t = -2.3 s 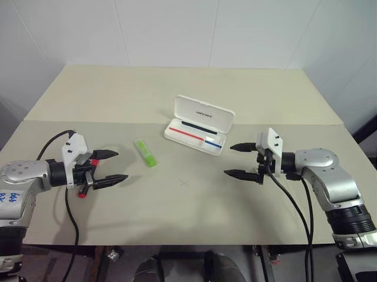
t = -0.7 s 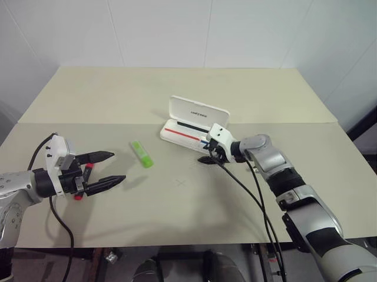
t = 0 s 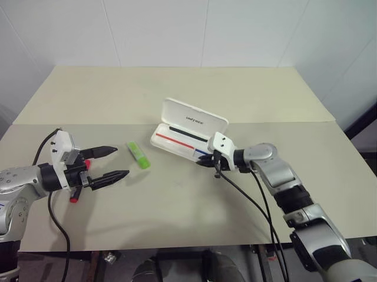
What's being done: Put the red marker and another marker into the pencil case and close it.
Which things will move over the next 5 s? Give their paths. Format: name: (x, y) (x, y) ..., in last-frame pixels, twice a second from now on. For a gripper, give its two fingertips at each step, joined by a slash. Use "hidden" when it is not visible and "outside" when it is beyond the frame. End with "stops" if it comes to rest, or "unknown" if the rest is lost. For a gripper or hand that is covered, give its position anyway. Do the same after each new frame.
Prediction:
white pencil case: (190, 131) (184, 158) (190, 170) (193, 173) (194, 172) (196, 171) stops
black marker with red cap: (81, 181) (81, 181) (81, 181) (81, 181) (81, 181) (84, 179) (85, 179) (85, 179) (90, 166) (131, 121) (193, 153)
left gripper: (118, 149)/(130, 172) (120, 149)/(132, 172) (121, 149)/(132, 172) (123, 150)/(134, 173) (125, 149)/(137, 171) (106, 150)/(127, 161) (86, 162)/(116, 166) (74, 171)/(107, 172) (86, 164)/(100, 163) (130, 118)/(137, 123) (194, 147)/(198, 158)
right gripper: (198, 157)/(196, 163) (202, 180)/(201, 185) (211, 191)/(211, 196) (212, 188)/(215, 203) (212, 180)/(217, 208) (219, 165)/(221, 195) (224, 159)/(224, 189) (226, 157)/(225, 186) (229, 159)/(228, 187) (231, 159)/(230, 187) (238, 160)/(236, 188)

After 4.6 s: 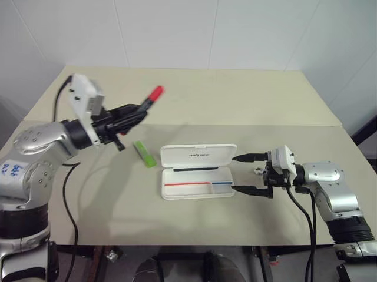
black marker with red cap: (141, 110) (206, 164) (205, 169) (201, 171) stops
left gripper: (141, 106)/(147, 113) (207, 157)/(210, 169) (204, 164)/(207, 174) (202, 168)/(205, 177) (205, 165)/(209, 182) (209, 161)/(214, 186) (200, 132)/(211, 159) (131, 104)/(166, 115) (108, 124)/(144, 124) (126, 141)/(151, 141) (135, 146)/(147, 145)
right gripper: (232, 159)/(231, 187) (239, 161)/(237, 189) (248, 158)/(246, 186) (255, 157)/(254, 184) (255, 157)/(254, 184) (256, 157)/(253, 184) (256, 156)/(253, 182) (257, 152)/(254, 177) (257, 149)/(253, 174) stops

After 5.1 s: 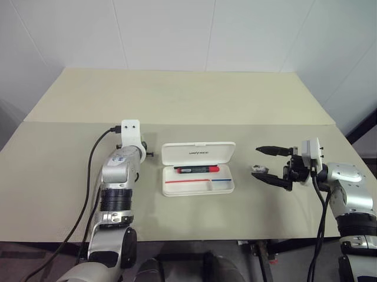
white pencil case: (199, 169) (199, 169) (197, 168) (194, 168) (193, 168) (193, 168) (193, 168) (192, 168) (190, 168) stops
black marker with red cap: (199, 170) (198, 171) (197, 169) (194, 169) (193, 169) (193, 169) (193, 169) (193, 169) (191, 169) stops
green highlighter: hidden (164, 79) (196, 149) (195, 173) (194, 176) (187, 179) (183, 184) (182, 186) (181, 186) stops
small gray and white eraser: (260, 170) (260, 170) (258, 168) (256, 167) (255, 166) (255, 166) (254, 166) (253, 166) (252, 166) stops
left gripper: (135, 145)/(144, 145) (161, 81)/(171, 88) (204, 139)/(211, 153) (203, 165)/(207, 177) (203, 168)/(206, 180) (195, 171)/(199, 183) (191, 167)/(198, 191) (190, 161)/(198, 188) (183, 151)/(190, 179) (166, 148)/(171, 178) (153, 145)/(156, 177)
right gripper: (256, 149)/(251, 174) (257, 146)/(252, 170) (260, 146)/(254, 170) (266, 145)/(260, 171) (264, 150)/(262, 177) (263, 152)/(261, 178) (263, 153)/(260, 180) (263, 153)/(260, 178) (260, 152)/(255, 173) (252, 156)/(248, 172) (243, 162)/(242, 169)

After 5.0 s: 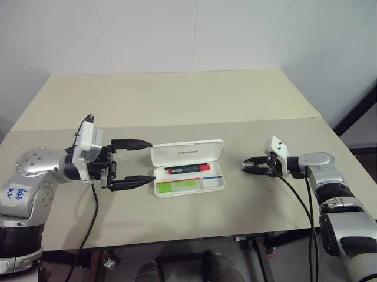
white pencil case: (188, 168) (186, 169) (183, 170) (184, 170) (185, 170) (185, 170) (190, 169) (191, 172) (191, 175) (193, 179) (193, 179)
small gray and white eraser: (250, 165) (243, 156) (216, 176) (210, 182) (210, 185) (211, 184) (214, 185) (215, 186) (214, 186) (214, 186) hidden
left gripper: (153, 145)/(156, 177) (148, 146)/(150, 180) (135, 164)/(136, 197) (133, 160)/(136, 190) (133, 155)/(138, 183) (137, 139)/(144, 159) (141, 128)/(142, 130) (158, 138)/(158, 141) (176, 153)/(175, 156) (175, 173)/(174, 176) (179, 180)/(177, 183)
right gripper: (243, 162)/(242, 169) (236, 154)/(237, 159) (209, 175)/(211, 180) (207, 172)/(210, 187) (211, 166)/(215, 194) (225, 160)/(227, 187) (234, 156)/(234, 182) (251, 145)/(249, 170) (268, 135)/(265, 159) (265, 139)/(263, 163) (265, 135)/(265, 161)

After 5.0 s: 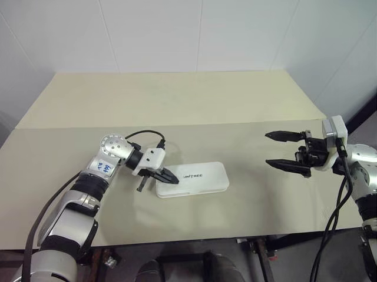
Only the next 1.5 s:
left gripper: (179, 180)/(177, 183) (183, 176)/(181, 179) (173, 153)/(173, 155) (163, 151)/(161, 182)
right gripper: (265, 135)/(265, 161) (262, 133)/(262, 160) (259, 135)/(260, 160) (260, 130)/(259, 155)

